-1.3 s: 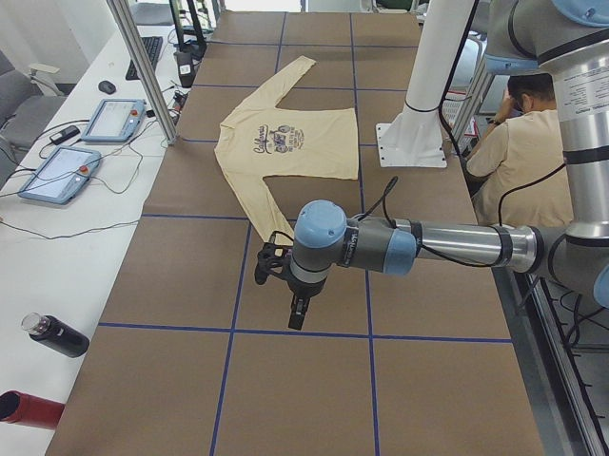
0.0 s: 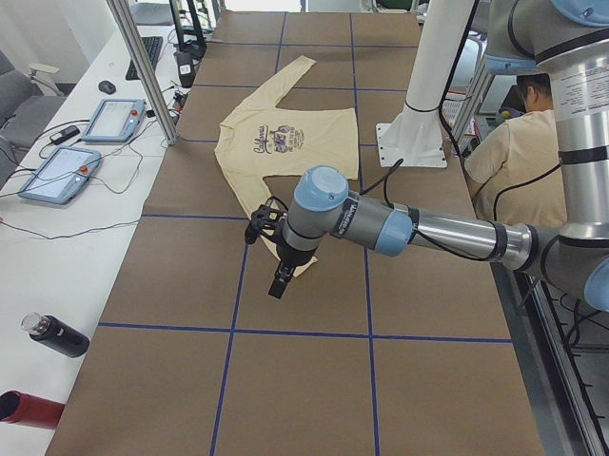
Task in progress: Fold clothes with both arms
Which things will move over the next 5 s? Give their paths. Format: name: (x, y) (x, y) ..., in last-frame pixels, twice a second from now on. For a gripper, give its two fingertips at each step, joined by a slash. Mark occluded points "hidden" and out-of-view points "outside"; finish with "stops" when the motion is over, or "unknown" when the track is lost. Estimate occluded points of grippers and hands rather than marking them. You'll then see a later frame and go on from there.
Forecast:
robot's left gripper: (267, 288)/(282, 259) (232, 260)/(253, 235) (217, 247)/(241, 224) stops
robot's right gripper: outside outside outside (302, 18)/(299, 10) (300, 40)/(298, 32) (301, 54)/(300, 46) (303, 59)/(302, 53) stops

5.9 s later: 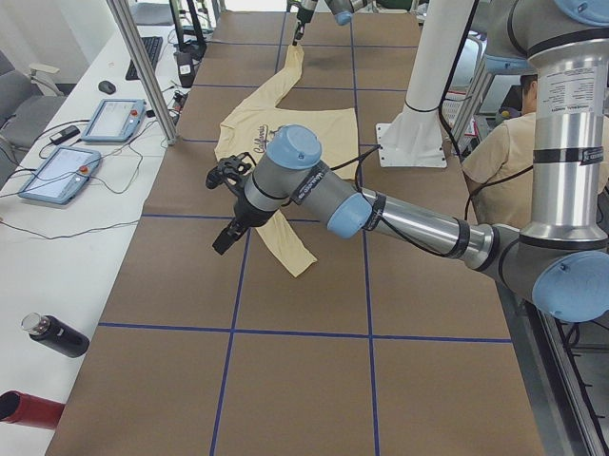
robot's left gripper: (219, 251)/(243, 228) (219, 251)/(243, 228) (219, 251)/(243, 228) (219, 251)/(243, 229) (219, 252)/(242, 229) (219, 252)/(242, 229) (219, 252)/(243, 229) (219, 250)/(242, 227) (227, 245)/(250, 224) (254, 249)/(272, 227) (269, 264)/(283, 240)
robot's right gripper: (292, 44)/(292, 44) (272, 36)/(272, 36) (255, 58)/(255, 58) (234, 87)/(234, 87) (230, 107)/(230, 106) (241, 126)/(241, 125) (240, 131)/(242, 128) (239, 133)/(247, 122) (243, 112)/(250, 99) (264, 64)/(265, 52) (285, 38)/(282, 27)

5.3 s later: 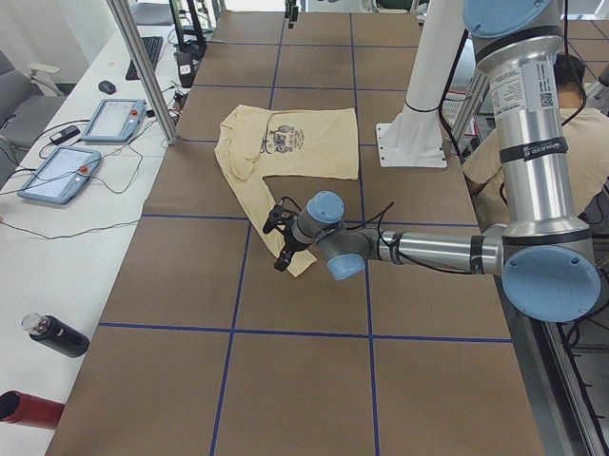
pale yellow long-sleeved shirt: (279, 158) (279, 158) (279, 158) (279, 158) (279, 158) (279, 157) (279, 157) (279, 155) (279, 153) (280, 146) (280, 141)
robot's left gripper: (276, 266)/(287, 243) (282, 273)/(290, 255) (286, 273)/(292, 260) (286, 274)/(291, 262) (289, 273)/(294, 263) (290, 273)/(294, 265) (293, 264)/(293, 263) (293, 236)/(293, 236) (272, 167)/(272, 167) (253, 110)/(253, 109) (247, 83)/(247, 83)

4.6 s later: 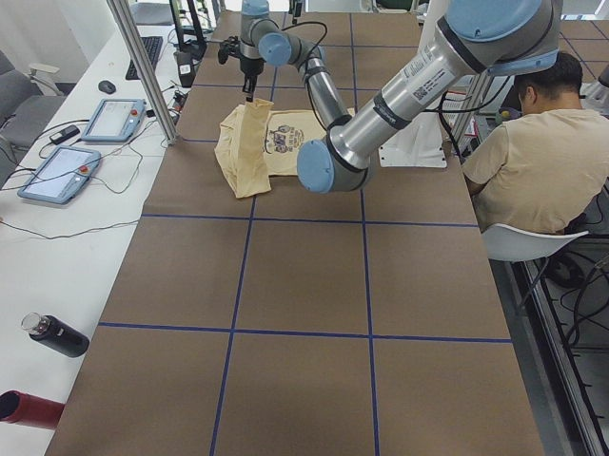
robot's left gripper: (250, 102)/(250, 102) (247, 83)/(247, 83) (256, 84)/(256, 84) (258, 83)/(258, 77) (266, 91)/(267, 75) (279, 126)/(286, 109) (297, 155)/(305, 137) (331, 172)/(334, 155) (352, 177)/(354, 161) (355, 180)/(355, 170) (355, 180)/(356, 173)
robot's right gripper: (294, 25)/(291, 16) (294, 25)/(291, 16) (294, 26)/(291, 16) (294, 25)/(290, 16) (291, 29)/(289, 21) (302, 54)/(303, 46) (325, 81)/(326, 72) (339, 91)/(339, 80) (345, 95)/(346, 84) stops

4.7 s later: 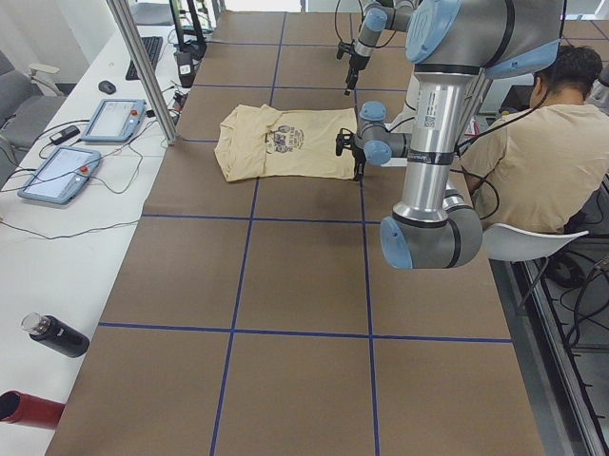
pale yellow long-sleeved shirt: (285, 143) (285, 143) (285, 143) (285, 143) (285, 143) (285, 143) (285, 143) (292, 141) (299, 138) (311, 140) (318, 142)
robot's left gripper: (355, 181)/(355, 172) (355, 179)/(356, 174) (355, 177)/(356, 176) (355, 177)/(355, 177) (355, 175)/(355, 175) (355, 175)/(355, 175) (355, 175)/(355, 175) (356, 172)/(356, 172) (372, 138)/(372, 138) (388, 124)/(388, 123) (372, 133)/(372, 133)
robot's right gripper: (346, 96)/(347, 85) (346, 96)/(347, 85) (347, 99)/(347, 87) (349, 103)/(350, 91) (351, 111)/(351, 100) (351, 115)/(352, 110) (351, 114)/(351, 111) (349, 110)/(349, 110) (353, 88)/(353, 88) (381, 65)/(381, 65) (361, 79)/(361, 79)

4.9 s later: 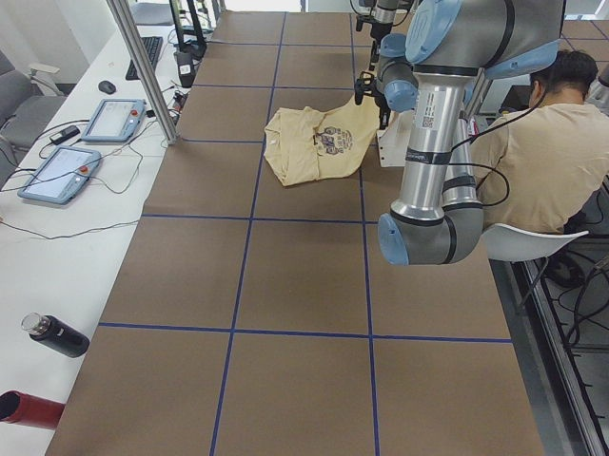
pale yellow long-sleeved shirt: (320, 142) (314, 143) (308, 144) (303, 145) stops
robot's left gripper: (381, 129)/(381, 129) (346, 142)/(346, 142) (318, 143)/(318, 143) (302, 143)/(302, 143) (286, 160)/(286, 159) (279, 170)/(279, 170) (275, 170)/(275, 170) (274, 173)/(274, 170) (273, 172)/(277, 157) (294, 176)/(299, 159) (323, 179)/(325, 162)
robot's right gripper: (371, 71)/(371, 71) (332, 90)/(332, 90) (307, 86)/(307, 86) (297, 82)/(297, 82) (289, 91)/(290, 91) (284, 102)/(284, 101) (279, 103)/(279, 103) (277, 103)/(277, 102) (274, 104)/(278, 94) (276, 99)/(280, 87) (276, 98)/(280, 87)

